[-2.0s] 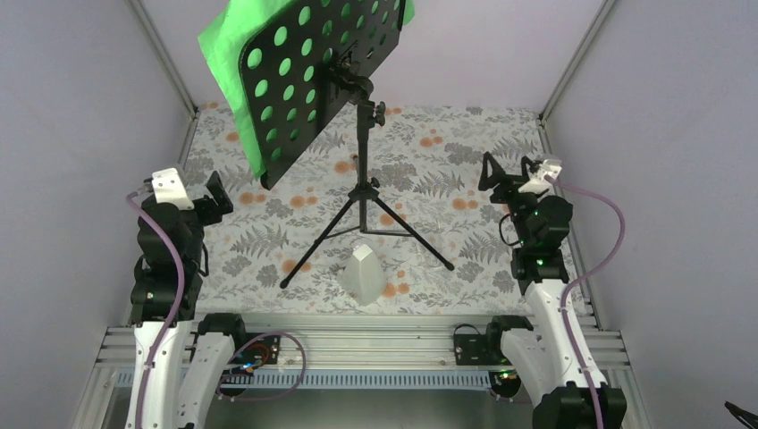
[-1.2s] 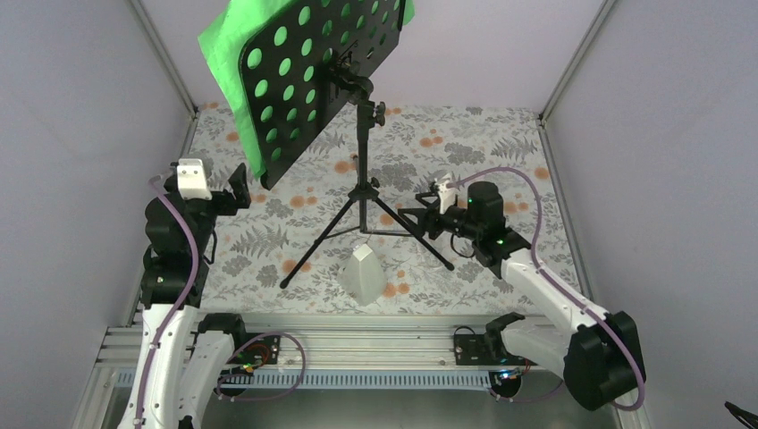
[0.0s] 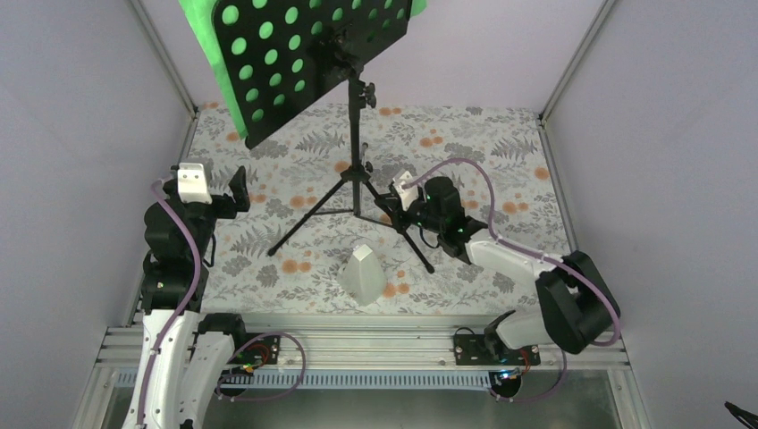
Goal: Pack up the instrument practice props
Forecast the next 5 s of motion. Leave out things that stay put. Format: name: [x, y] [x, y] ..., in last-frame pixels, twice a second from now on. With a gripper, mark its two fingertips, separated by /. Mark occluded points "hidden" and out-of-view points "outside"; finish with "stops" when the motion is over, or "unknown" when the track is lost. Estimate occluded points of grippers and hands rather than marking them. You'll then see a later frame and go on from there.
black tripod music stand: [322, 94] [313, 81] stops
robot's left gripper: [196, 166]/[243, 168] [195, 167]/[242, 169] [197, 167]/[243, 169] [200, 167]/[246, 169] [204, 168]/[249, 169] [208, 168]/[252, 170] [212, 168]/[256, 171] [240, 166]/[279, 180] [300, 208]/[317, 217] [344, 238]/[351, 243] [349, 238]/[354, 240]
robot's right gripper: [377, 199]/[380, 197] [362, 180]/[373, 168] [376, 174]/[397, 161] [346, 231]/[365, 224] [350, 261]/[375, 260] [345, 256]/[375, 255] [347, 250]/[370, 245] [348, 252]/[364, 239] [340, 274]/[367, 242] [355, 284]/[384, 260] [358, 286]/[388, 264]

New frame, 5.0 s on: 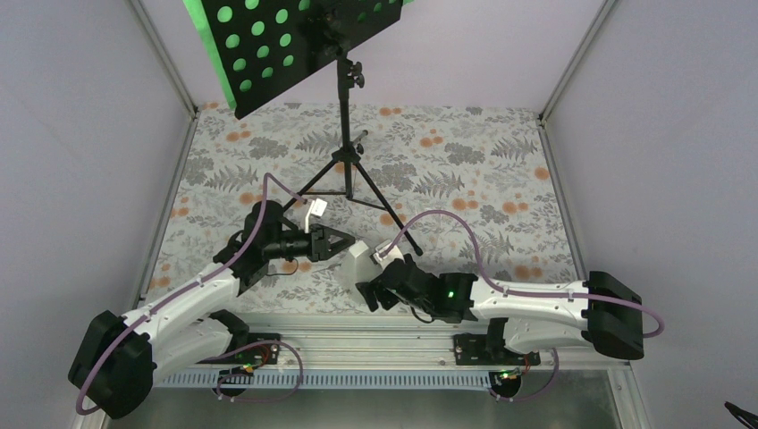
white metronome: [361, 271] [361, 271] [360, 270] [358, 270] [355, 270] [354, 266] [353, 264] [352, 263] [354, 258] [360, 245] [360, 245]
robot's left gripper: [349, 237]/[353, 239] [349, 237]/[353, 239] [347, 235]/[353, 238] [338, 234]/[350, 240] [331, 235]/[347, 243] [320, 233]/[339, 241] [316, 232]/[337, 241] [313, 231]/[334, 238] [313, 230]/[334, 238] [309, 227]/[332, 235] [299, 222]/[325, 228]
robot's right gripper: [358, 285]/[388, 264] [359, 285]/[390, 265] [366, 281]/[400, 265] [377, 271]/[412, 259] [361, 294]/[389, 272] [366, 290]/[398, 272] [372, 271]/[405, 255] [349, 290]/[382, 270] [362, 273]/[397, 260] [379, 246]/[413, 237] [355, 215]/[393, 214]

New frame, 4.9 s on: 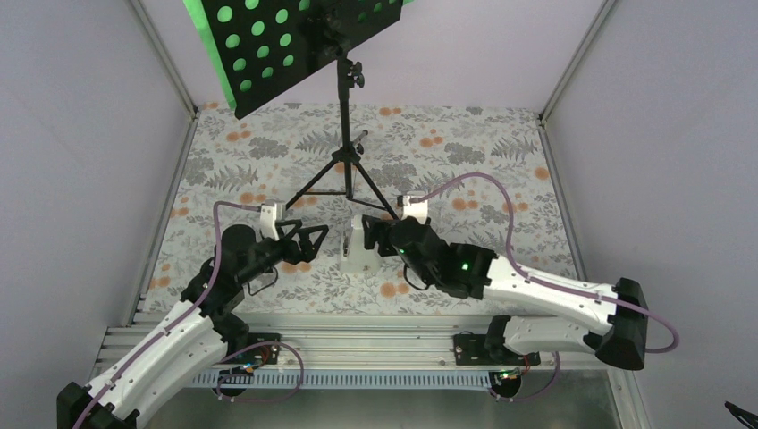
white metronome: [360, 245] [360, 245] [359, 249] [353, 258] [352, 262] stops
robot's left gripper: [301, 222]/[327, 227] [297, 222]/[324, 227] [297, 222]/[323, 227] [305, 221]/[329, 231] [313, 219]/[334, 231] [298, 233]/[327, 232] [300, 250]/[326, 249] [311, 261]/[332, 261] [313, 262]/[335, 264] [299, 209]/[328, 213] [307, 210]/[333, 217]
robot's right gripper: [364, 218]/[401, 217] [350, 218]/[383, 217] [353, 222]/[370, 220] [348, 236]/[360, 226] [341, 252]/[351, 235] [363, 245]/[388, 221] [379, 266]/[399, 261] [371, 264]/[390, 260] [372, 257]/[395, 253] [370, 249]/[392, 220] [342, 265]/[354, 227]

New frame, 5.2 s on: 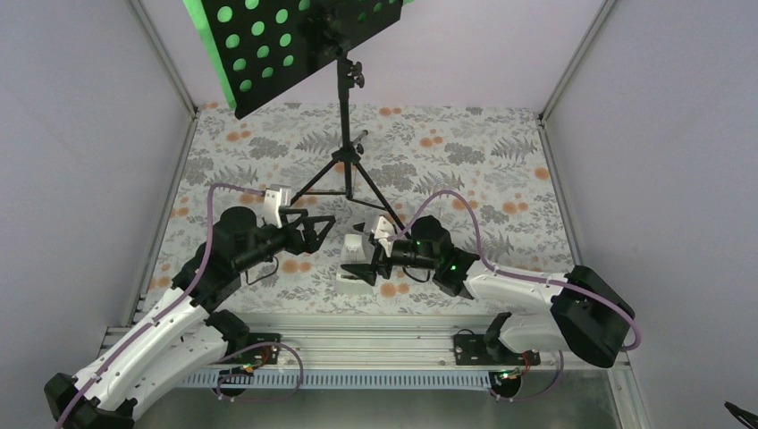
robot's left gripper: [307, 212]/[333, 218] [309, 211]/[335, 217] [311, 211]/[337, 217] [317, 215]/[343, 221] [329, 220]/[350, 227] [334, 225]/[352, 232] [329, 223]/[350, 233] [330, 230]/[354, 248] [337, 242]/[358, 258] stops
robot's right gripper: [342, 266]/[353, 228] [344, 263]/[355, 231] [348, 259]/[357, 237] [350, 257]/[358, 239] [350, 256]/[358, 238] [348, 256]/[358, 236] [347, 257]/[362, 229] [377, 225]/[405, 199] [402, 211]/[436, 199] stops

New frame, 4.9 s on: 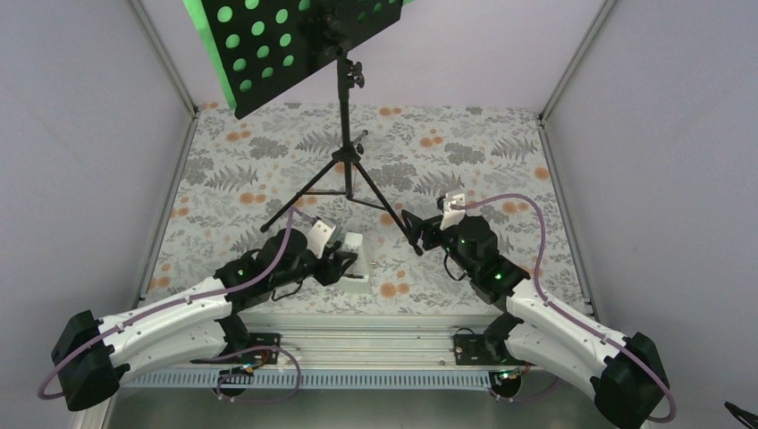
clear plastic metronome cover: [432, 216] [432, 216] [432, 216] [432, 216] [432, 216] [435, 216] [430, 218] [418, 228] [405, 240] [400, 244] [397, 244]
robot's left gripper: [341, 244]/[356, 256] [332, 227]/[356, 248] [277, 179]/[310, 187] [245, 169]/[286, 180] [245, 172]/[286, 182] [245, 172]/[285, 182] [249, 174]/[289, 185] [330, 202]/[345, 232] [360, 213]/[369, 246] [364, 210]/[371, 240] [373, 217]/[375, 233]
robot's right gripper: [404, 211]/[438, 201] [415, 207]/[449, 201] [438, 219]/[463, 225] [435, 230]/[449, 233] [434, 234]/[441, 236] [442, 234]/[443, 234] [441, 222]/[442, 223] [423, 230]/[423, 230] [410, 239]/[411, 239] [405, 246]/[405, 246] [401, 246]/[401, 246]

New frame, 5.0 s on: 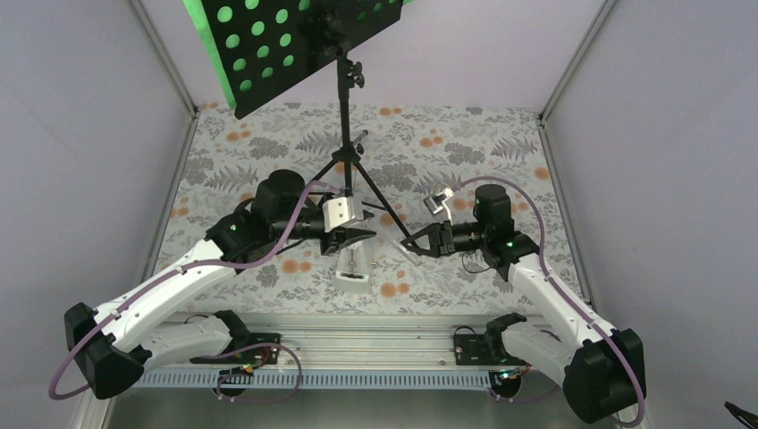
clear plastic metronome cover: [397, 244] [392, 240] [394, 244] [394, 244] [394, 232] [394, 208] [389, 195] [379, 188] [376, 184] [377, 180] [377, 176]
robot's left gripper: [373, 217]/[375, 233] [374, 224]/[375, 236] [374, 239]/[374, 245] [373, 240]/[373, 245] [369, 229]/[370, 233] [370, 209]/[372, 212] [362, 195]/[364, 198] [358, 191]/[361, 195] stops
robot's right gripper: [401, 246]/[401, 246] [400, 245]/[400, 246] [399, 245]/[399, 245] [398, 237]/[399, 239] [410, 221]/[412, 227] [430, 199]/[432, 208] [395, 178]/[396, 186] [384, 166]/[383, 170] [381, 163]/[381, 169] [378, 165]/[378, 170] [374, 167]/[375, 171]

